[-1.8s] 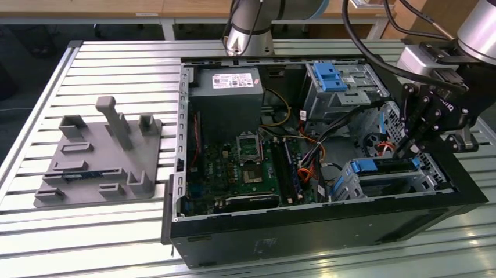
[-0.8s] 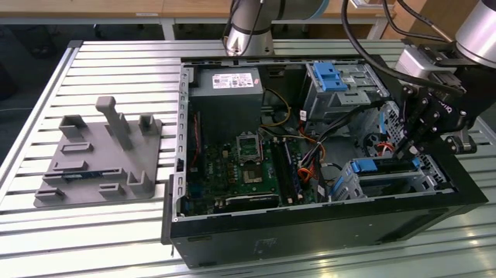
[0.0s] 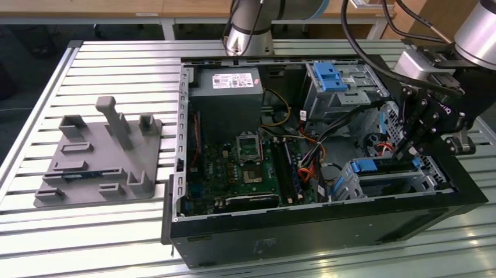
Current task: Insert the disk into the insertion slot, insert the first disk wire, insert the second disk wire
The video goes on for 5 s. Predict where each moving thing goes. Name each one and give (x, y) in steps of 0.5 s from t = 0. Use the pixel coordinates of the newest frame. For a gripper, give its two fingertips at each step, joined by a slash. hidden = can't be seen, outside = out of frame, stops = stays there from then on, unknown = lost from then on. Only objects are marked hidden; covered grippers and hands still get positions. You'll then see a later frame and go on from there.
black Robotiq gripper: (393, 158)/(399, 161) (392, 158)/(399, 161) (392, 158)/(398, 161) (392, 158)/(398, 161) (392, 158)/(398, 161) (391, 155)/(399, 164) (393, 152)/(401, 163) (395, 149)/(405, 159) (401, 142)/(412, 152) (406, 137)/(418, 147) (406, 137)/(418, 147)

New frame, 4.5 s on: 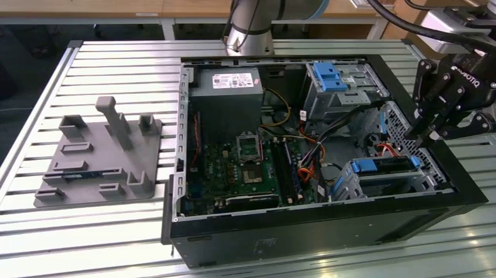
black Robotiq gripper: (406, 137)/(418, 147) (406, 137)/(418, 147) (406, 137)/(418, 147) (406, 135)/(417, 145) (403, 131)/(415, 140) (397, 124)/(409, 132) (393, 122)/(406, 129) (391, 121)/(404, 128) (388, 120)/(401, 127) (385, 123)/(398, 129) (382, 125)/(396, 131)

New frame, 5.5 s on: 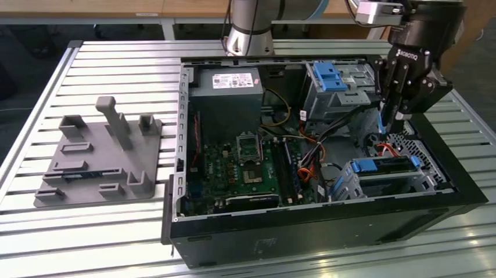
black Robotiq gripper: (381, 127)/(394, 133) (380, 125)/(393, 130) (380, 122)/(393, 128) (380, 120)/(393, 125) (380, 117)/(392, 123) (381, 119)/(393, 124) (381, 122)/(393, 127) (379, 126)/(392, 132) (377, 129)/(390, 134) (376, 130)/(388, 136) (374, 132)/(386, 138)

